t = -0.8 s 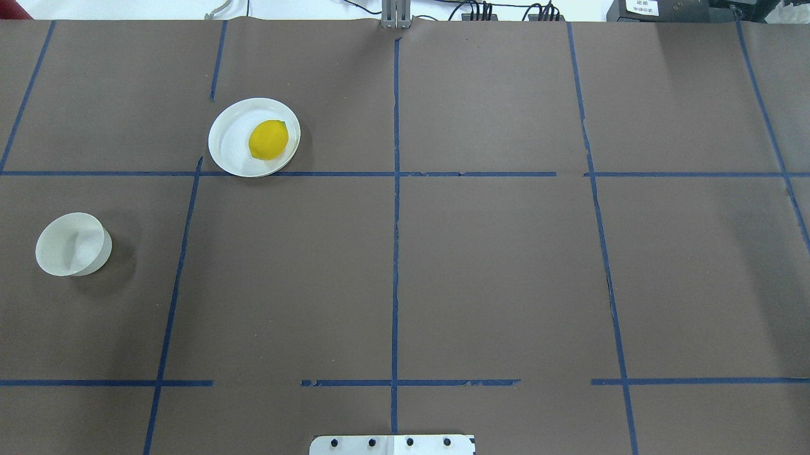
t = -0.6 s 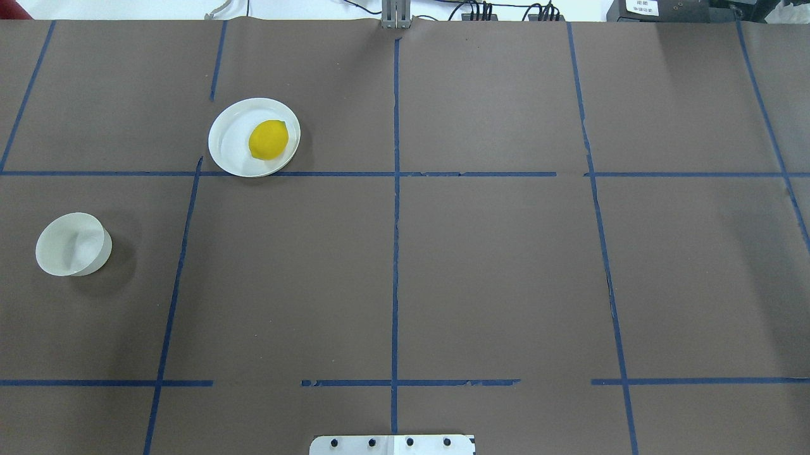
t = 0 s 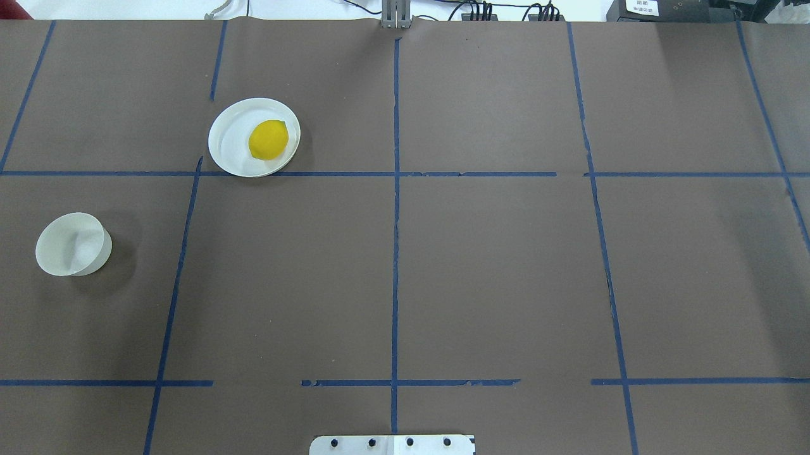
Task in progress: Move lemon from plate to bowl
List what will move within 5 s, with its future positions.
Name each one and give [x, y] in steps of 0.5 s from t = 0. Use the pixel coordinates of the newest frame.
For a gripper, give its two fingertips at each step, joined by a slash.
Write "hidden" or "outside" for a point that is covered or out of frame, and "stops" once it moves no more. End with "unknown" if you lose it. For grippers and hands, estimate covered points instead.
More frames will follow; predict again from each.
yellow lemon: [268, 139] [268, 139] [268, 139] [268, 139] [268, 139] [268, 139] [267, 138] [249, 121] [193, 100] [118, 115] [50, 172]
black robot gripper: outside outside [113, 95]/[118, 87] [175, 103]/[181, 94] [239, 119]/[247, 109] [280, 137]/[290, 125] [278, 149]/[290, 133] [259, 128]/[271, 113] [200, 104]/[215, 92] [118, 116]/[141, 109] [52, 172]/[74, 168]

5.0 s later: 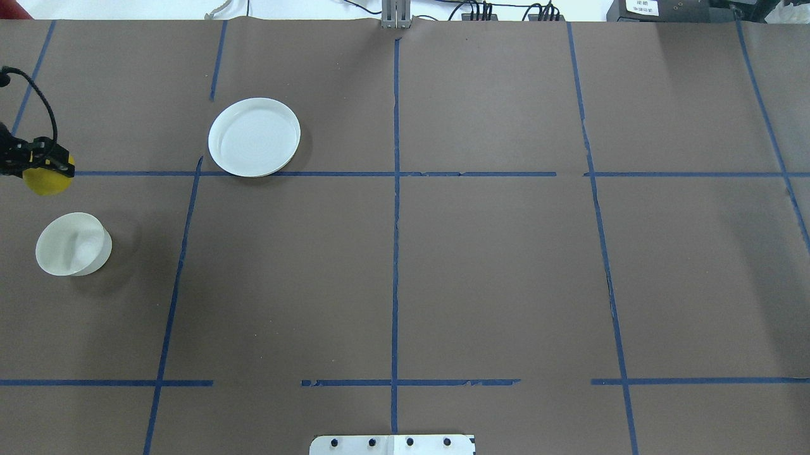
yellow lemon: [48, 173] [23, 209] [36, 227] [54, 241] [64, 250] stops
black robot gripper: [51, 173]/[72, 169] [28, 214]/[48, 208] [41, 229]/[59, 221] [58, 240]/[74, 231] [68, 246]/[84, 238] outside outside outside outside outside outside

